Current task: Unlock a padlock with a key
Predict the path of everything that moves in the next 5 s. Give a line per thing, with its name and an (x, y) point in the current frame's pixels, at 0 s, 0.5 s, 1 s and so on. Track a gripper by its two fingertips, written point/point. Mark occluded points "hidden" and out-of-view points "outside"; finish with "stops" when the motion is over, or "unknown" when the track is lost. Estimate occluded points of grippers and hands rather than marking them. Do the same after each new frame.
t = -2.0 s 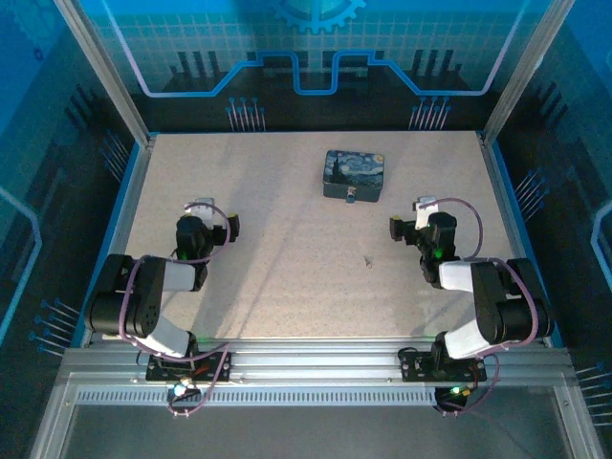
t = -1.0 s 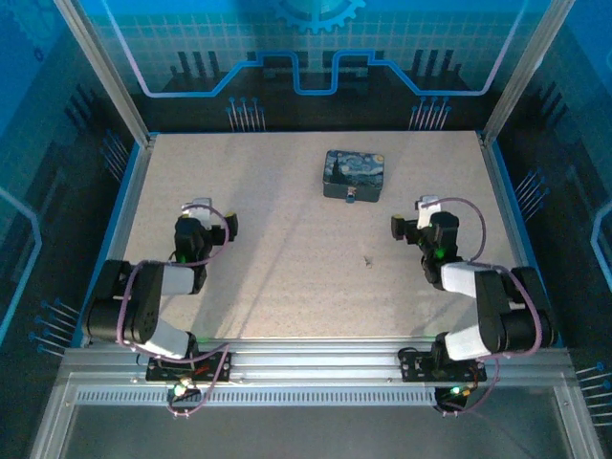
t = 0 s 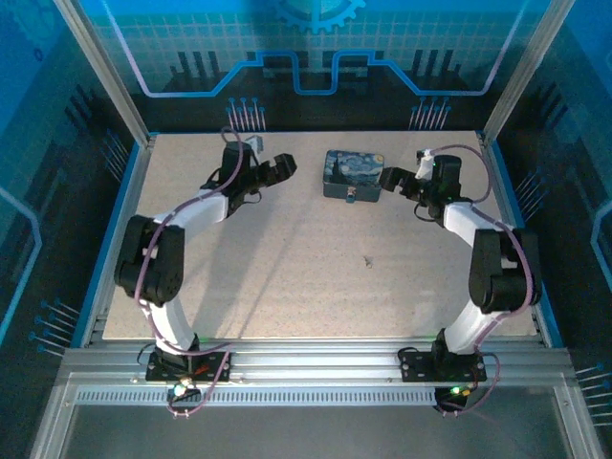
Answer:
blue Starry Night tin box: (354, 176) (354, 176) (355, 176) (353, 179) (335, 197) (319, 215) (313, 221) stops
small blue padlock: (350, 197) (350, 197) (352, 198) (350, 201) (338, 220) (326, 237) (322, 244) stops
robot's left gripper: (265, 168)/(291, 159) (308, 167)/(331, 161) (326, 170)/(346, 164) (325, 173)/(345, 167) (308, 198)/(329, 192) (286, 230)/(308, 223) (269, 227)/(295, 219) (270, 226)/(295, 221) (282, 234)/(306, 230) stops
robot's right gripper: (386, 173)/(410, 183) (378, 167)/(398, 180) (370, 163)/(389, 175) (366, 165)/(384, 176) (347, 180)/(367, 188) (323, 200)/(344, 205) (342, 190)/(367, 196) (366, 231)/(392, 233) (364, 257)/(385, 258) (364, 262)/(380, 261) (363, 262)/(377, 260)

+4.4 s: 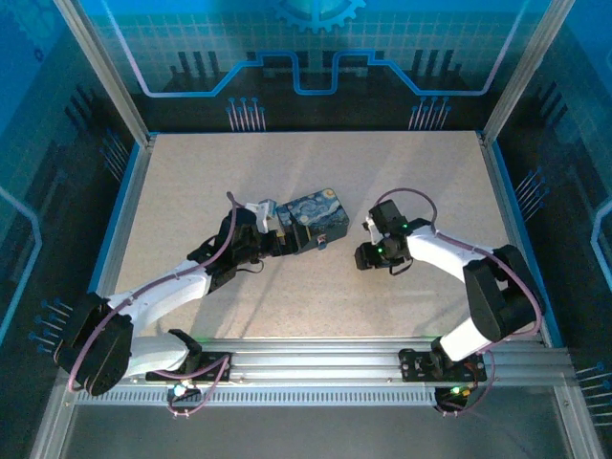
small silver key: hidden hidden hidden hidden hidden hidden (330, 239) (321, 241) stops
robot's left gripper: (282, 233)/(307, 229) (283, 233)/(307, 230) (283, 234)/(307, 230) (283, 234)/(307, 230) (283, 234)/(307, 230) (282, 234)/(306, 230) (294, 224)/(309, 222) (308, 225)/(318, 225) (315, 230)/(321, 230) stops
robot's right gripper: (364, 261)/(381, 260) (363, 261)/(377, 260) (367, 263)/(376, 262) (370, 262)/(376, 262) (370, 262)/(373, 262) (364, 262)/(364, 262) (339, 243)/(339, 243) (325, 243)/(325, 243) (323, 240)/(323, 240) stops

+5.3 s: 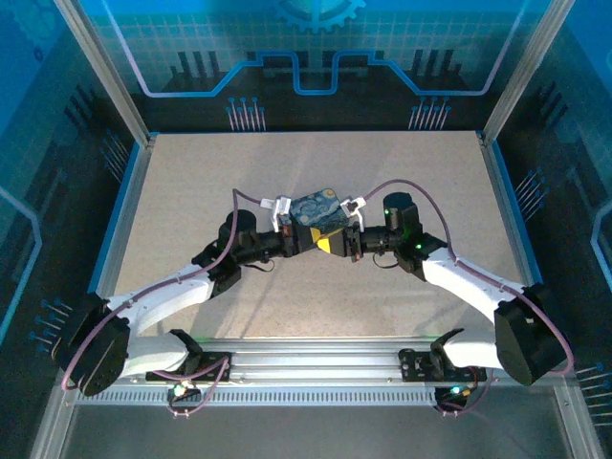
blue Starry Night tin box: (313, 221) (313, 221) (313, 221) (313, 221) (313, 221) (310, 224) (306, 230) stops
small blue padlock: hidden (322, 244) (322, 244) (322, 244) (322, 244) (316, 248) (303, 256) (296, 257) stops
small silver key: (317, 240) (329, 241) (353, 247) (380, 256) (386, 260) (387, 261) (384, 262) (381, 263) (372, 259) (349, 246) (327, 234)
robot's left gripper: (318, 229)/(318, 229) (311, 229)/(320, 230) (320, 206)/(341, 211) (334, 205)/(363, 218) (339, 210)/(366, 224) (340, 219)/(365, 234) (326, 234)/(352, 248) (321, 237)/(349, 251) (300, 231)/(329, 242) (257, 250)/(287, 254) (260, 260)/(287, 261)
robot's right gripper: (321, 240)/(321, 240) (332, 242)/(332, 241) (366, 246)/(366, 246) (388, 259)/(388, 259) (392, 264)/(392, 264) (393, 265)/(393, 265) (390, 266)/(390, 266) (387, 266)/(387, 266) (380, 264)/(381, 264) (347, 249)/(347, 249) (323, 232)/(323, 232)

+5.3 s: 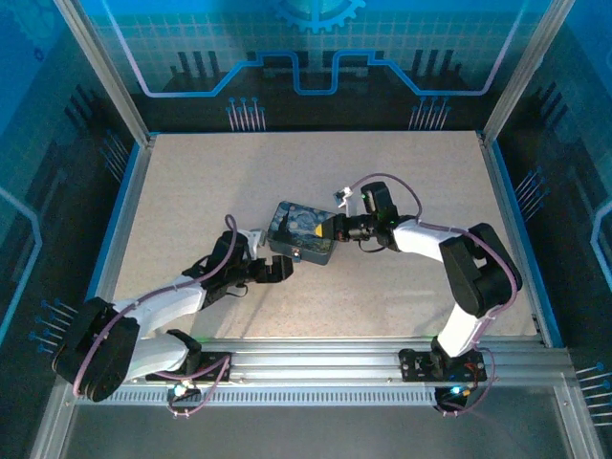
small blue padlock: (296, 257) (296, 257) (296, 257) hidden hidden hidden hidden hidden hidden (309, 255) (308, 255)
small silver key: (315, 228) (314, 228) (314, 229) (314, 229) (314, 230) (313, 231) (313, 232) (313, 232) (320, 222) (321, 254) (317, 268)
robot's left gripper: (264, 260)/(290, 261) (270, 257)/(293, 259) (276, 255)/(294, 258) (281, 256)/(299, 260) (288, 252)/(303, 255) (290, 251)/(302, 253) (295, 253)/(303, 254) (296, 253)/(301, 254) (301, 257)/(306, 257) (303, 253)/(307, 252) (303, 254)/(307, 252)
robot's right gripper: (319, 229)/(319, 229) (318, 230)/(318, 230) (318, 231)/(318, 231) (318, 231)/(318, 231) (318, 232)/(319, 232) (318, 233)/(318, 233) (317, 233)/(317, 233) (317, 233)/(317, 233) (323, 220)/(323, 220) (331, 256)/(331, 256) (321, 268)/(321, 268)

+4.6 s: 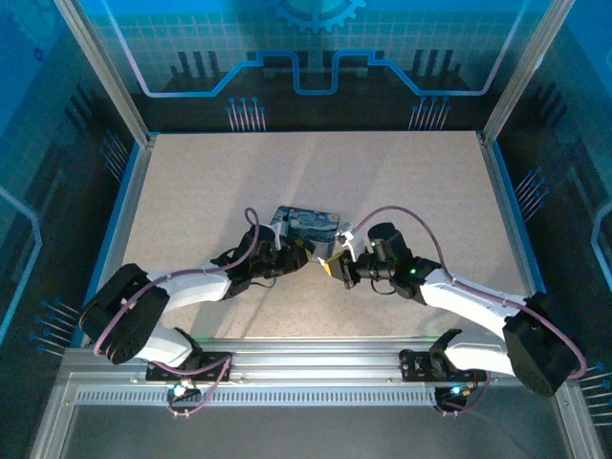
small silver key: (321, 262) (316, 270) (316, 271) (314, 268) (312, 265) (312, 263) (312, 263) (312, 262) (310, 260) stops
robot's right gripper: (328, 261)/(328, 261) (321, 267)/(321, 267) (321, 270)/(321, 270) (319, 267)/(319, 267) (319, 265)/(319, 265) (319, 264)/(320, 264) (319, 263)/(319, 263) (318, 262)/(319, 262) (315, 260)/(315, 260) (312, 255)/(312, 255) (312, 255)/(312, 255)

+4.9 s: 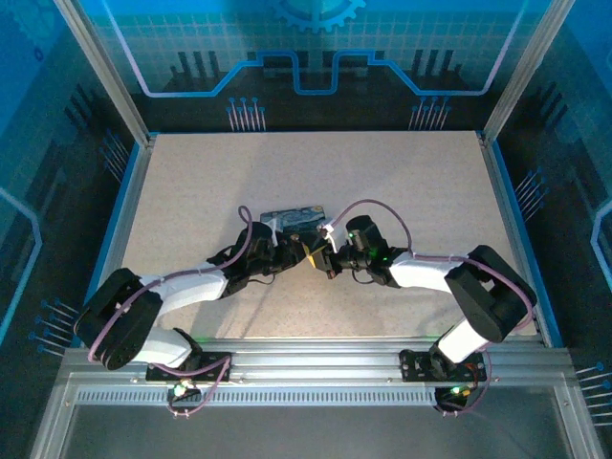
small blue padlock: (304, 250) (309, 255) (308, 264) (305, 268) (300, 271) (295, 271) stops
small silver key: (307, 255) (312, 262) (312, 271) (310, 275) (305, 277) (299, 277) stops
robot's left gripper: (302, 249)/(305, 247) (306, 255)/(310, 254) (302, 260)/(310, 256) (287, 258)/(299, 251) (284, 273)/(295, 264) (287, 273)/(296, 264) (291, 267)/(294, 263) stops
robot's right gripper: (312, 254)/(312, 254) (317, 262)/(317, 262) (316, 269)/(316, 269) (314, 273)/(314, 273) (307, 276)/(307, 276) (302, 276)/(302, 276) (297, 274)/(297, 274) (296, 271)/(300, 273) (310, 268)/(318, 265) (312, 274)/(322, 258) (306, 289)/(313, 273)

